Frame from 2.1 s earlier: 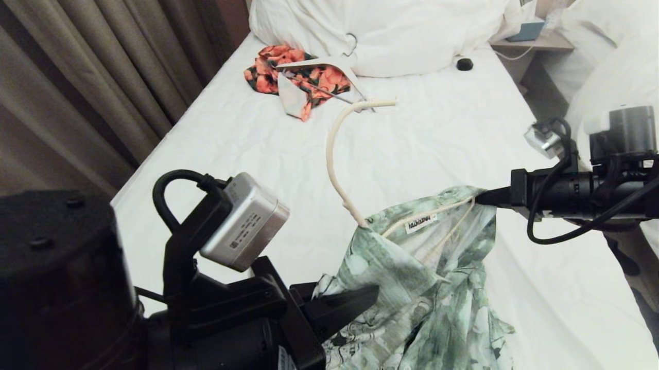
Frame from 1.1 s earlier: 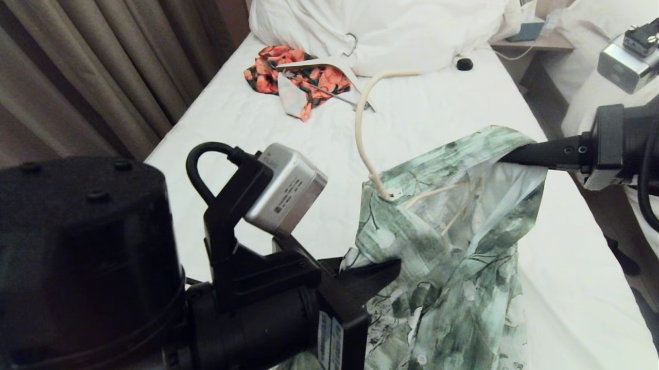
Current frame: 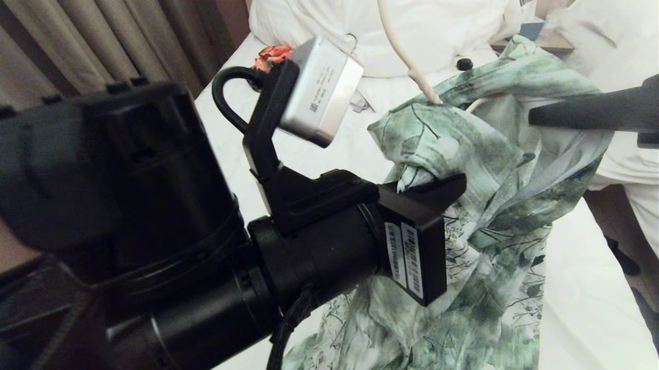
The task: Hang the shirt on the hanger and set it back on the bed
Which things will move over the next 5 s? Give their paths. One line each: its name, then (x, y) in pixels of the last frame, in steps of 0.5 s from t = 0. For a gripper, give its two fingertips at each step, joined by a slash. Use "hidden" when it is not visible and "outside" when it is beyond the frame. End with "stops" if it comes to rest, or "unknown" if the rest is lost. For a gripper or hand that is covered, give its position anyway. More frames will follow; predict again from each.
green floral shirt: (468, 211) (483, 211) (457, 193) (455, 198) (484, 222) (497, 238) (489, 249) (489, 248) (487, 247) (484, 248) (480, 251)
cream plastic hanger: (453, 123) (458, 114) (447, 70) (456, 83) (489, 132) (502, 160) (501, 172) (500, 170) (497, 166) stops
robot's left gripper: (452, 180)/(459, 182) (457, 166)/(464, 167) (444, 130)/(451, 130) (450, 140)/(457, 141) (486, 189)/(494, 191) (501, 223)/(508, 225) (503, 233)/(509, 235) (502, 231)/(509, 233) (501, 227)/(508, 230) stops
robot's right gripper: (529, 108)/(528, 108) (566, 166)/(565, 166) (597, 169)/(568, 168) outside/(640, 52) (593, 24)/(592, 25) (580, 88)/(577, 100) (602, 120)/(584, 130) (559, 72)/(546, 99) (508, 71)/(511, 93) (482, 84)/(482, 84) (482, 82)/(482, 82)

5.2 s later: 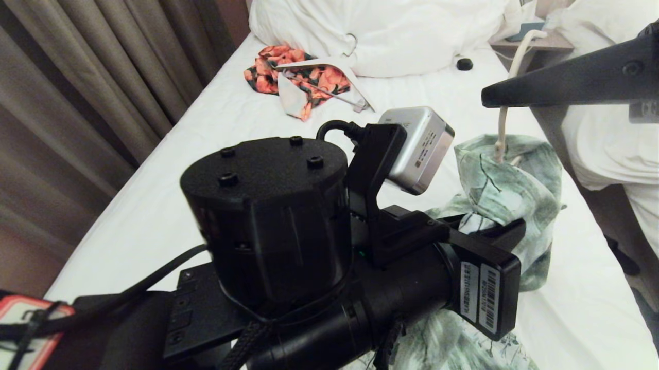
green floral shirt: (479, 252) (466, 257) (447, 259) (432, 260) (432, 257) (437, 247) (449, 235) (464, 222) (473, 209) (479, 195) (485, 182)
cream plastic hanger: (492, 170) (482, 158) (477, 142) (479, 129) (483, 122) (496, 110) (513, 100) (530, 91) (540, 83) (548, 77) (555, 71)
robot's left gripper: (492, 219)/(515, 227) (467, 212)/(547, 240) (446, 182)/(553, 212) (387, 118)/(472, 121) (333, 124)/(334, 124) (216, 162)/(217, 162) (201, 193)/(202, 193) (182, 194)/(183, 194) (169, 189)/(170, 190) (166, 184)/(167, 184) (193, 201)/(194, 202)
robot's right gripper: (485, 84)/(485, 84) (496, 53)/(496, 54) (507, 21)/(508, 22) outside outside outside outside outside outside outside outside

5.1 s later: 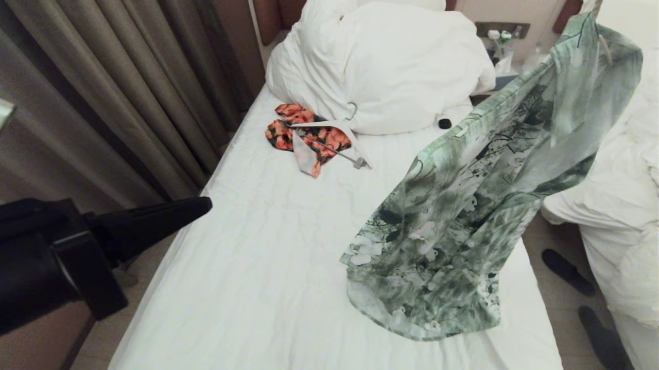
green floral shirt: (486, 180) (481, 189) (479, 193) (479, 195) (479, 195) (476, 194) (474, 192) stops
cream plastic hanger: (556, 70) (542, 83) (535, 90) (534, 92) (534, 92) (531, 92) (530, 91) (535, 88) stops
robot's left gripper: (205, 205)/(206, 205) (306, 216)/(323, 224) (351, 198)/(394, 219) (358, 198)/(409, 222) (379, 209)/(388, 213) (368, 208)/(368, 208) (349, 211)/(350, 211) (344, 213)/(344, 213) (343, 212)/(344, 212) (336, 205)/(348, 210) (298, 212)/(329, 225)

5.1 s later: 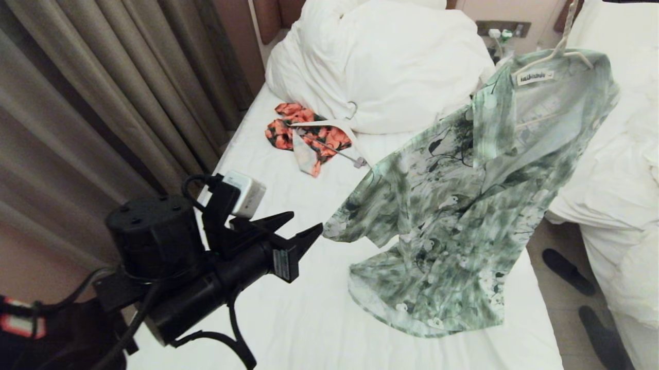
green floral shirt: (476, 188) (487, 167) (495, 147) (487, 130) (490, 125) (490, 125) (485, 127) (479, 129) (461, 138) (436, 155) (428, 162)
cream plastic hanger: (539, 86) (547, 62) (553, 39) (544, 24) (542, 18) (542, 16) (533, 19) (524, 22) (503, 41) (468, 67) (456, 77)
robot's left gripper: (291, 217)/(319, 229) (220, 245)/(221, 245) (152, 259)/(153, 259) (81, 293)/(82, 293) (50, 304)/(52, 304) (46, 302)/(47, 302) (55, 298)/(56, 298) (76, 281)/(78, 282) (158, 213)/(159, 213) (268, 141)/(269, 141) (375, 152)/(376, 152)

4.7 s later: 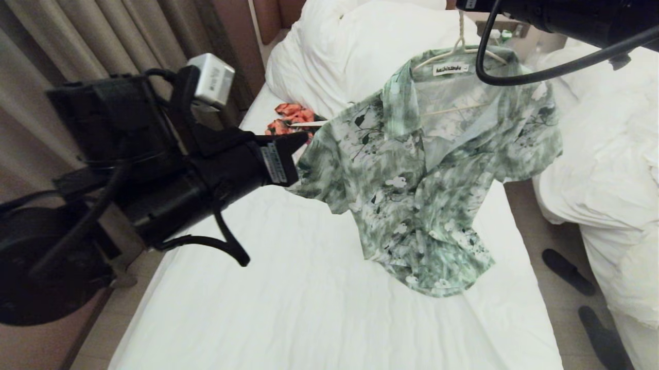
green floral shirt: (427, 161) (428, 162) (430, 161) (433, 160) (434, 161) (434, 161) (431, 165) (427, 170) (422, 175) (413, 182) (414, 180)
cream plastic hanger: (456, 76) (455, 77) (458, 74) (463, 72) (461, 73) (455, 75) (454, 82) (453, 92) (453, 101) (441, 104) (433, 110)
robot's left gripper: (304, 138)/(305, 138) (393, 149)/(394, 149) (403, 147)/(413, 148) (379, 134)/(416, 136) (380, 110)/(429, 111) (392, 108)/(449, 108) (398, 110)/(446, 110) (417, 112)/(419, 112) (373, 131)/(374, 131) (323, 159)/(324, 159) (293, 159)/(294, 159)

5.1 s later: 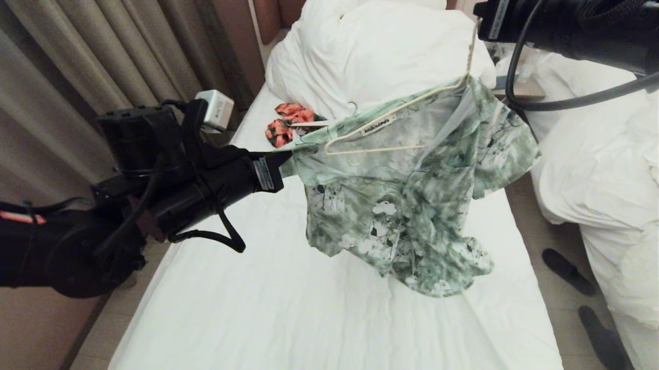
green floral shirt: (414, 180) (419, 182) (429, 186) (437, 193) (435, 197) (433, 205) (430, 231) stops
cream plastic hanger: (432, 111) (435, 115) (436, 119) (431, 119) (423, 117) (414, 120) (407, 132) (419, 170) (434, 213) (431, 235) (425, 245)
robot's left gripper: (288, 154)/(289, 154) (295, 160)/(296, 160) (312, 172)/(324, 174) (295, 169)/(321, 172) (299, 161)/(299, 161) (294, 154)/(294, 154) (291, 149)/(292, 149) (288, 144)/(289, 144) (284, 136)/(284, 136) stops
robot's right gripper: (475, 2)/(476, 2) (468, 7)/(469, 7) (456, 17)/(457, 17) (445, 28)/(446, 28) (436, 39)/(437, 39) (436, 52)/(436, 52) (409, 60)/(410, 60) (423, 98)/(424, 98) (436, 157)/(437, 157) (452, 182)/(453, 181) (453, 187)/(454, 187)

